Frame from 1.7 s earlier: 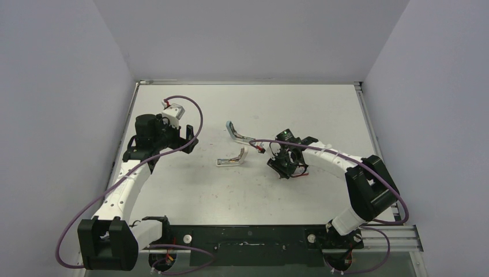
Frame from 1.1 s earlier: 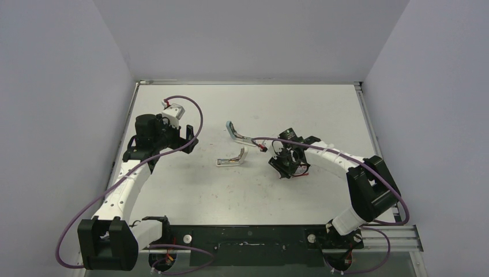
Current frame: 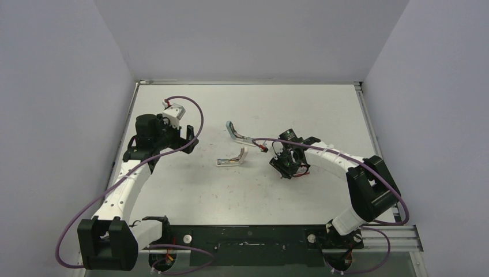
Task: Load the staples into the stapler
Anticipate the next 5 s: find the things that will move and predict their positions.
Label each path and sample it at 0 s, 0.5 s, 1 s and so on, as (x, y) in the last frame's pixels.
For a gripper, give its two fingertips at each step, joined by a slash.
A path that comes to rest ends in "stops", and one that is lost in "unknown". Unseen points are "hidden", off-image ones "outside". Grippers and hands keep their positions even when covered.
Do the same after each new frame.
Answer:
robot's right gripper: (284, 176)/(288, 171) (284, 177)/(287, 171) (283, 176)/(287, 171) (284, 176)/(287, 171) (284, 174)/(286, 171) (285, 173)/(286, 171) (285, 172)/(287, 170) (286, 172)/(287, 170) (284, 168)/(285, 167) (264, 177)/(266, 172) (262, 179)/(265, 169)

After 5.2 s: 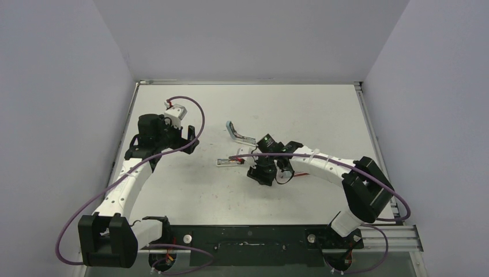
robot's right gripper: (260, 183)/(263, 173) (257, 185)/(259, 176) (257, 183)/(258, 175) (255, 180)/(256, 176) (248, 183)/(248, 179) (247, 188)/(248, 177) (253, 187)/(254, 179) stops

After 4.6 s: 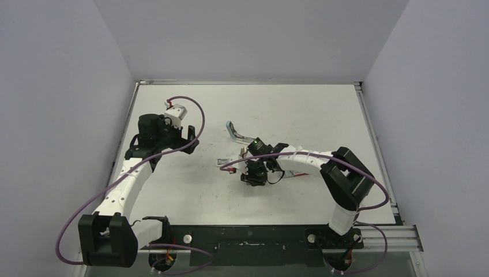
robot's left gripper: (179, 133)/(199, 141) (179, 133)/(199, 141) (182, 135)/(200, 143) (204, 141)/(215, 154) (233, 138)/(235, 155) (243, 140)/(243, 155) (246, 143)/(247, 155) stops
robot's right gripper: (252, 185)/(252, 180) (252, 184)/(252, 181) (256, 183)/(256, 180) (254, 171)/(254, 168) (247, 154)/(248, 150) stops

